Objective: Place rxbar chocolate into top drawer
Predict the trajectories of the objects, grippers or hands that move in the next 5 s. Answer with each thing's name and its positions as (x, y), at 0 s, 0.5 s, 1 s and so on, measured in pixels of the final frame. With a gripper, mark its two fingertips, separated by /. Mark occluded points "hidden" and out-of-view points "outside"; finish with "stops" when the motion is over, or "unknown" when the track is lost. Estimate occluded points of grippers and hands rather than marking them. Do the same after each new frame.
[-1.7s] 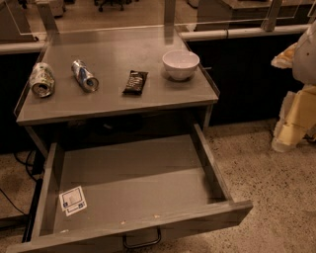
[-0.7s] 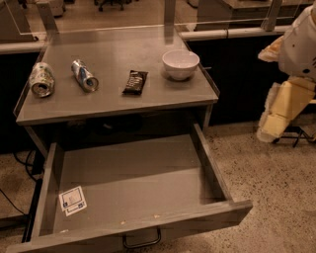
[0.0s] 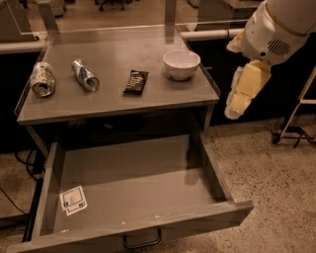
robot gripper: (231, 116)/(228, 47) (220, 111)/(220, 47) (208, 106)/(212, 46) (199, 102)/(205, 45) (184, 98)/(191, 42) (169, 93)/(176, 40) (161, 91)/(168, 39) (153, 86)/(158, 39) (146, 82)/(151, 39) (138, 80)/(144, 39) (129, 79)/(134, 40)

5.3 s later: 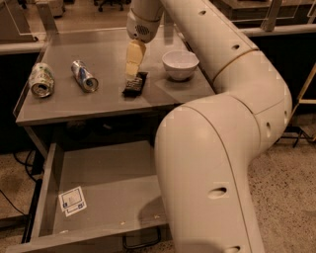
black rxbar chocolate bar: (135, 83) (135, 83) (135, 83) (135, 83) (135, 83) (135, 83) (135, 83) (135, 83) (134, 83) (137, 79) (146, 71)
robot gripper: (130, 79)/(136, 42) (129, 84)/(137, 51) (129, 90)/(137, 58) (129, 93)/(138, 61) (129, 95)/(138, 65) (129, 98)/(138, 68) (129, 97)/(138, 69) (129, 94)/(136, 74) (129, 93)/(136, 75) (132, 89)/(138, 72) (141, 81)/(147, 63)

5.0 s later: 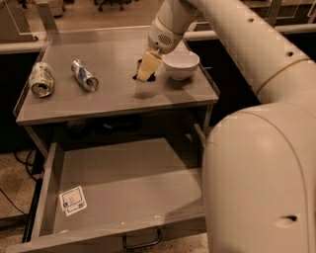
black rxbar chocolate bar: (146, 71) (145, 74) (146, 78) (144, 112) (143, 114) (143, 134) (141, 153) (140, 159) (138, 175) (138, 183) (139, 187)
robot gripper: (141, 81)/(147, 63) (139, 84)/(146, 66) (141, 89)/(148, 70) (138, 124)/(145, 102) (137, 125)/(144, 104) (136, 147)/(143, 125) (135, 167)/(142, 144) (135, 173)/(141, 150) (132, 188)/(139, 166) (133, 196)/(140, 174) (133, 200)/(140, 178)

